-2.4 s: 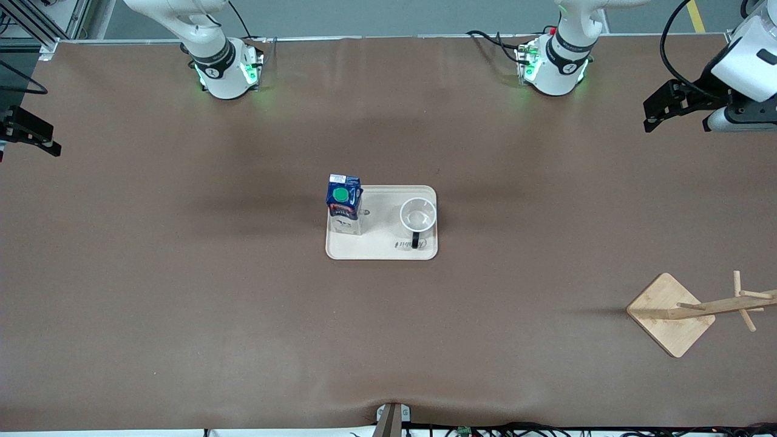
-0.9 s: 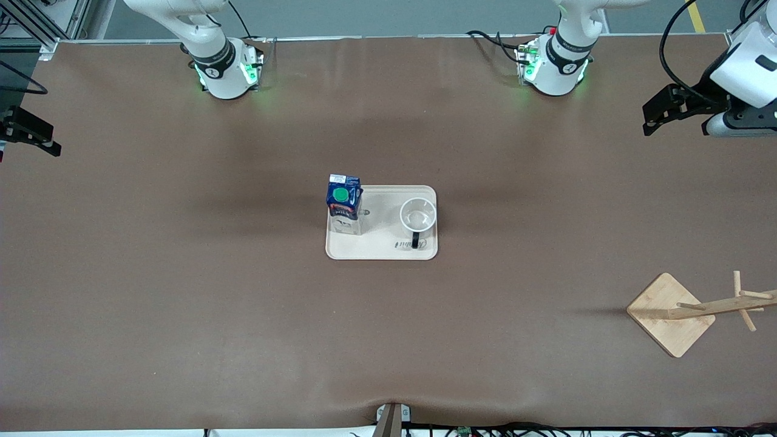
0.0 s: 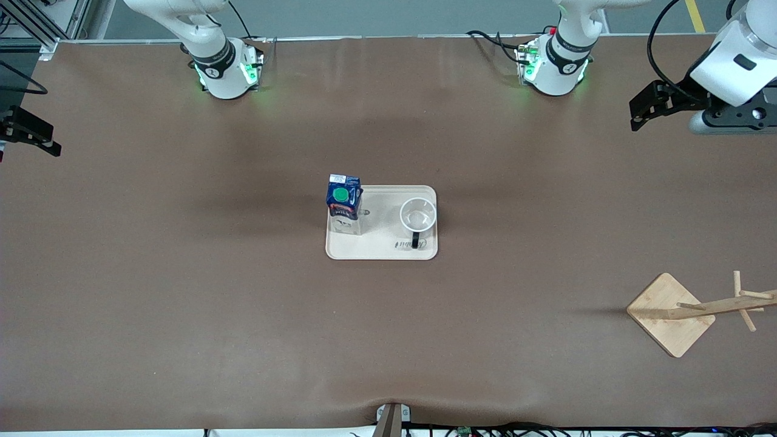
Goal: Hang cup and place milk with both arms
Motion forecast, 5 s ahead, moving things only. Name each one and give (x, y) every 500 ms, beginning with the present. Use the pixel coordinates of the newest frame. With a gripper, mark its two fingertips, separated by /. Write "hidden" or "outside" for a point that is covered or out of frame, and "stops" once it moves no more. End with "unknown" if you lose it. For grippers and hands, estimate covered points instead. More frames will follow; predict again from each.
white smiley mug: (418, 217) (418, 217) (418, 217) (418, 217) (418, 217) (418, 217) (418, 217) (418, 217) (419, 225) (442, 232) (477, 241)
robot's left gripper: (635, 127)/(688, 127) (575, 149)/(624, 150) (489, 182)/(530, 181) (437, 189)/(470, 180) (423, 200)/(449, 189) (420, 203)/(440, 194) (422, 207)/(438, 200) (429, 207)/(431, 206) (429, 214)/(431, 213) (451, 217)/(453, 216) (488, 223)/(490, 221)
robot's right gripper: (3, 157)/(58, 152) (3, 157)/(58, 152) (5, 158)/(60, 153) (10, 162)/(64, 156) (26, 169)/(77, 161) (58, 178)/(106, 170) (118, 182)/(161, 177) (140, 186)/(182, 182) (186, 186)/(227, 185) (237, 190)/(278, 192) (286, 189)/(326, 191)

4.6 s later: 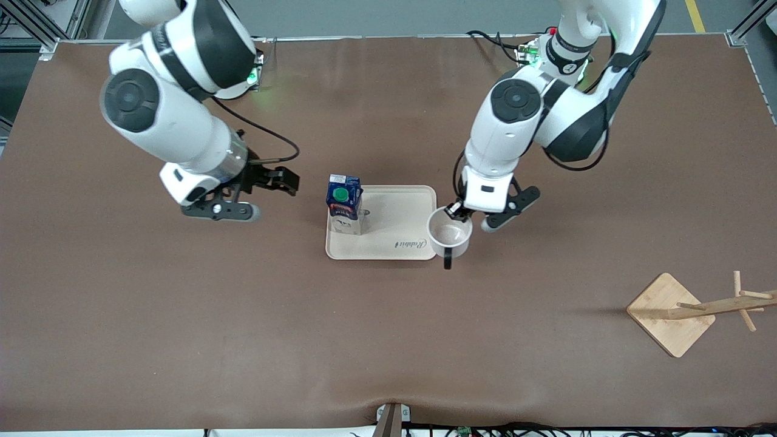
blue and white milk carton: (345, 204) (345, 204) (345, 204) (345, 204) (345, 204) (345, 204) (346, 206) (345, 206) (344, 208) (319, 209) (266, 225)
white smiley mug: (449, 234) (486, 244) (563, 247) (618, 258) (668, 263) (701, 254) (725, 249) (731, 256) (723, 264) (719, 268) (732, 271)
robot's left gripper: (461, 217)/(463, 216) (499, 224)/(501, 223) (573, 224)/(574, 221) (643, 248)/(644, 246) (675, 245)/(677, 243) (707, 236)/(708, 234) (740, 229)/(741, 227) (746, 237)/(747, 236) (734, 243)/(735, 242) (730, 248)/(731, 247) (742, 251)/(742, 249)
robot's right gripper: (251, 190)/(291, 191) (296, 188)/(336, 191) (310, 191)/(349, 194) (319, 190)/(357, 193) (321, 194)/(358, 197) (322, 195)/(358, 198) (327, 191)/(362, 194) (329, 193)/(356, 196) (329, 193)/(355, 195) (300, 192)/(327, 196) (241, 210)/(268, 215)

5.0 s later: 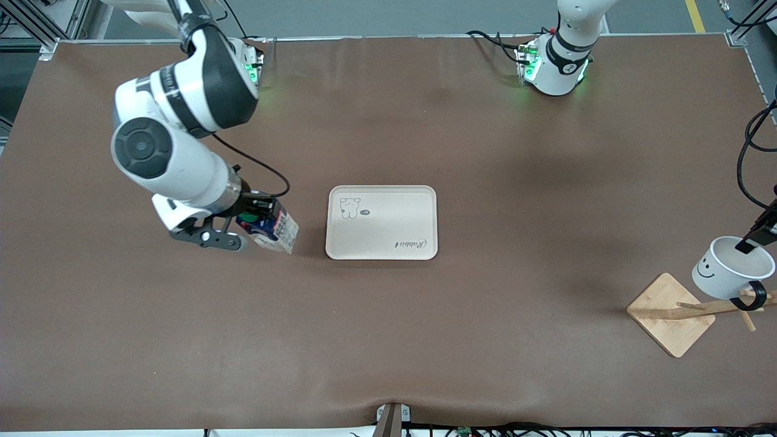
blue and white milk carton: (267, 225) (229, 231) (192, 231) (161, 226) (155, 219) (163, 213) (164, 211) (167, 207) stops
white smiley mug: (732, 271) (725, 278) (723, 289) (726, 300) (726, 290) (726, 290) (726, 300) (727, 304) (727, 305) (726, 301) (725, 296)
robot's left gripper: (742, 250)/(742, 249) (742, 253)/(743, 252) (753, 264)/(758, 247) (757, 257)/(771, 235) (711, 228)/(743, 211) (681, 182)/(720, 169) (651, 143)/(698, 136) (616, 124)/(667, 120) (623, 117)/(673, 114) (639, 125)/(691, 119) (639, 134)/(691, 128)
robot's right gripper: (243, 210)/(270, 214) (196, 223)/(222, 227) (155, 226)/(181, 229) (128, 221)/(153, 223) (123, 215)/(147, 216) (133, 207)/(157, 208) (130, 206)/(159, 207) (122, 209)/(157, 211) (116, 214)/(152, 216) (93, 238)/(131, 239) (65, 238)/(107, 238)

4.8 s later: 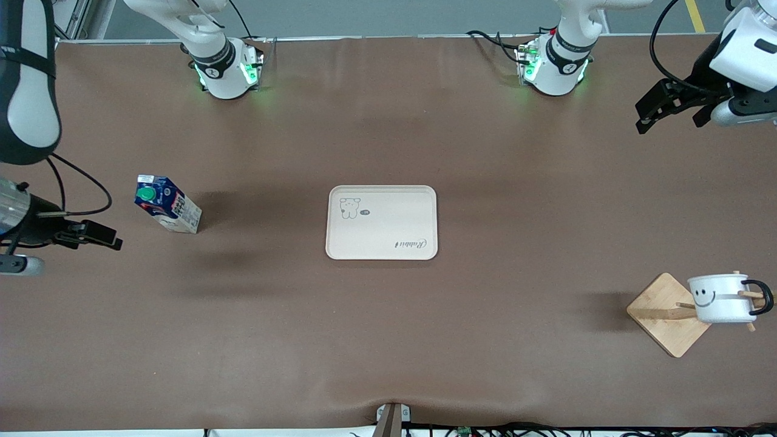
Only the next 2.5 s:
robot's right gripper: (78, 245)/(117, 246) (65, 226)/(109, 224) (28, 179)/(77, 177) (23, 136)/(72, 135) (33, 138)/(81, 136) (20, 137)/(71, 136)

